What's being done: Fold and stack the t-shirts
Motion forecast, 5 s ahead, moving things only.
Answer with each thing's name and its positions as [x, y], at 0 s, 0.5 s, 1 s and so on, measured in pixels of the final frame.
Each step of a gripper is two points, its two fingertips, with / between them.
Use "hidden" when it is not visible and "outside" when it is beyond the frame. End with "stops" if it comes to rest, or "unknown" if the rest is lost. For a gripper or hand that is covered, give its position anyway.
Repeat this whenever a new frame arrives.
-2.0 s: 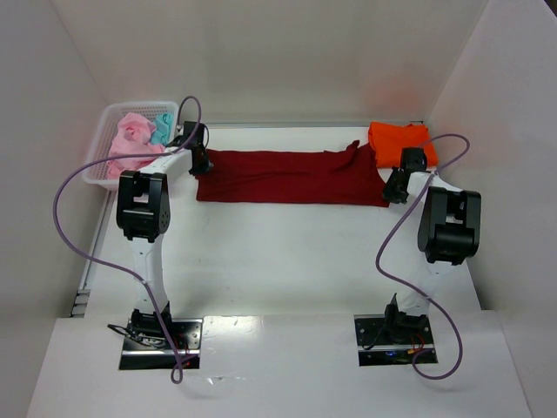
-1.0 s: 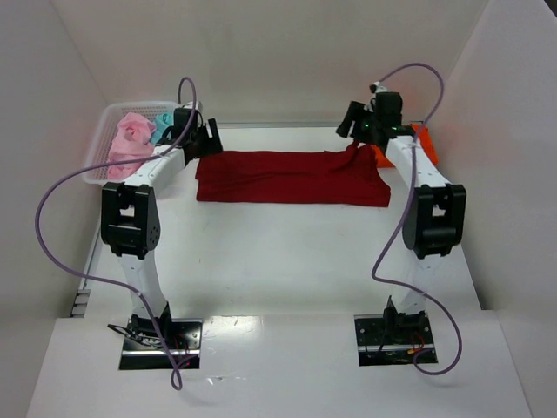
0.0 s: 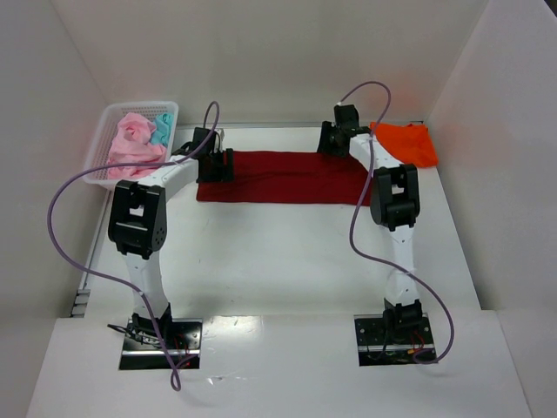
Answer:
right gripper: [319, 152]/[339, 156] [322, 157]/[330, 159] [320, 152]/[324, 154] [313, 153]/[321, 156] [311, 155]/[328, 159] [336, 156]/[347, 159] [355, 160]/[361, 162] [358, 164]/[368, 168] [365, 165]/[370, 167] [369, 165]/[374, 166] [370, 159]/[380, 163]

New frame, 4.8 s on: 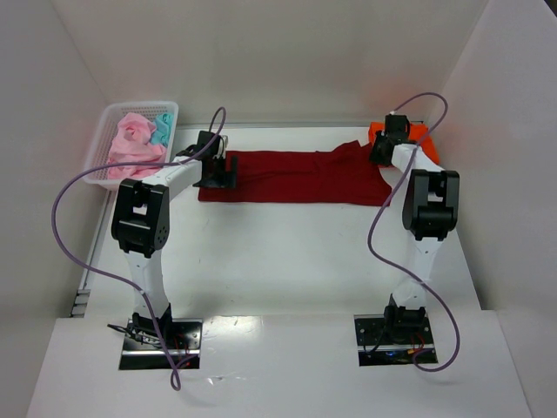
left gripper: [206, 156]/[235, 156] [202, 150]/[230, 149] [206, 157]/[223, 156] [209, 164]/[216, 163] [208, 167]/[212, 166] [205, 164]/[209, 163] [204, 161]/[207, 160] [205, 160]/[209, 159] [197, 131]/[217, 129] [209, 146]/[228, 149] [219, 159]/[237, 166]
right gripper: [371, 159]/[379, 163] [369, 159]/[382, 164] [367, 177]/[380, 182] [366, 187]/[377, 192] [367, 189]/[374, 193] [368, 192]/[372, 195] [368, 193]/[372, 196] [368, 193]/[372, 196] [366, 188]/[377, 192] [363, 170]/[379, 178] [358, 156]/[379, 167]

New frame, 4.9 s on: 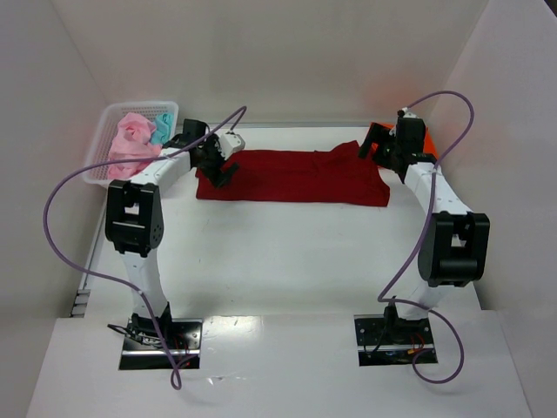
dark red t-shirt: [295, 175] [295, 175] [295, 175] [296, 175] [297, 177] [298, 182] [299, 186] [301, 186] [298, 190] [294, 194] [288, 196]
left gripper: [219, 159]/[238, 165] [217, 161]/[235, 169] [215, 164]/[233, 172] [216, 167]/[233, 175] [222, 173]/[239, 182] [231, 185]/[247, 197] [238, 193]/[253, 207] [245, 195]/[259, 210] [245, 200]/[260, 216] [250, 211]/[265, 229] [254, 216]/[269, 236]
right gripper: [360, 156]/[381, 166] [350, 158]/[371, 168] [340, 160]/[361, 170] [330, 157]/[350, 168] [322, 152]/[343, 162] [323, 151]/[344, 161] [325, 151]/[346, 162] [330, 155]/[350, 166] [332, 158]/[352, 168] [328, 163]/[349, 173] [319, 164]/[339, 172]

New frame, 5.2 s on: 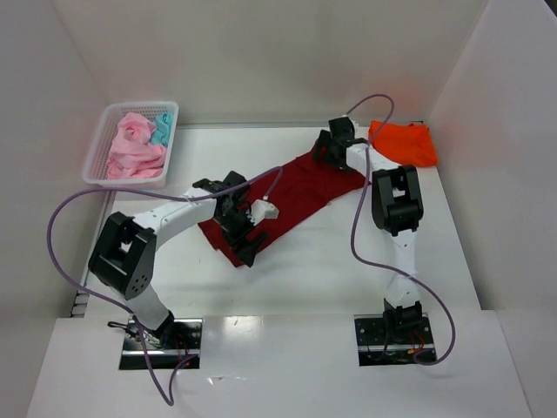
dark red t-shirt: [284, 198] [272, 197] [264, 197] [264, 197] [264, 197] [264, 197] [266, 197] [272, 202] [277, 207] [280, 212] [280, 215]
left gripper: [252, 214]/[266, 234] [247, 207]/[262, 225] [237, 193]/[255, 207] [228, 182]/[250, 191] [232, 189]/[255, 195] [235, 196]/[258, 200] [239, 199]/[261, 202] [252, 208]/[275, 214] [280, 218]/[302, 231] [286, 222]/[307, 235] [279, 227]/[302, 237]
right gripper: [314, 159]/[334, 166] [291, 151]/[311, 159] [282, 139]/[303, 145] [296, 132]/[318, 139] [305, 141]/[327, 150] [302, 148]/[323, 156] [294, 149]/[314, 156] [288, 143]/[308, 150] [275, 144]/[295, 151] [266, 146]/[286, 152] [265, 146]/[285, 152]

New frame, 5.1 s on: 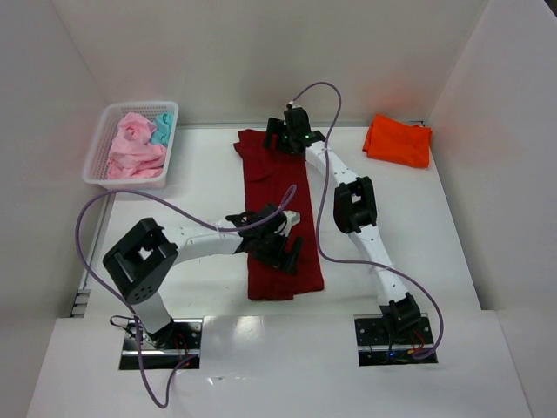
left gripper: [277, 228]/[300, 238] [269, 231]/[294, 238] [271, 207]/[297, 216] [246, 167]/[276, 171] [243, 160]/[273, 164] [235, 158]/[264, 160] [233, 162]/[262, 164] [233, 162]/[262, 165] [227, 154]/[256, 156] [201, 133]/[230, 130] [204, 215]/[241, 211]
right gripper: [265, 146]/[285, 152] [269, 146]/[289, 152] [282, 113]/[303, 120] [369, 98]/[390, 111] [384, 136]/[401, 149] [387, 146]/[401, 155] [389, 150]/[401, 158] [394, 151]/[407, 158] [390, 107]/[410, 121] [329, 151]/[359, 163] [310, 210]/[335, 223]

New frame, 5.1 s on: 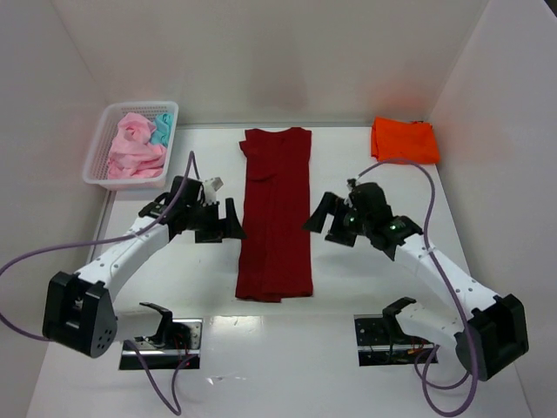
left gripper: [205, 240]/[245, 236] [211, 257]/[248, 249] [217, 275]/[251, 263] [221, 281]/[255, 272] [225, 291]/[255, 282] [230, 294]/[252, 286] [233, 294]/[251, 286] [231, 295]/[253, 287] [234, 294]/[250, 288] [240, 292]/[245, 288] [239, 293]/[244, 289]
right gripper: [305, 227]/[329, 240] [308, 252]/[331, 266] [311, 277]/[334, 292] [309, 280]/[334, 293] [306, 280]/[326, 291] [306, 282]/[318, 289] [305, 284]/[315, 290] [303, 286]/[320, 295] [307, 288]/[318, 295] [308, 289]/[312, 292] [310, 287]/[313, 290]

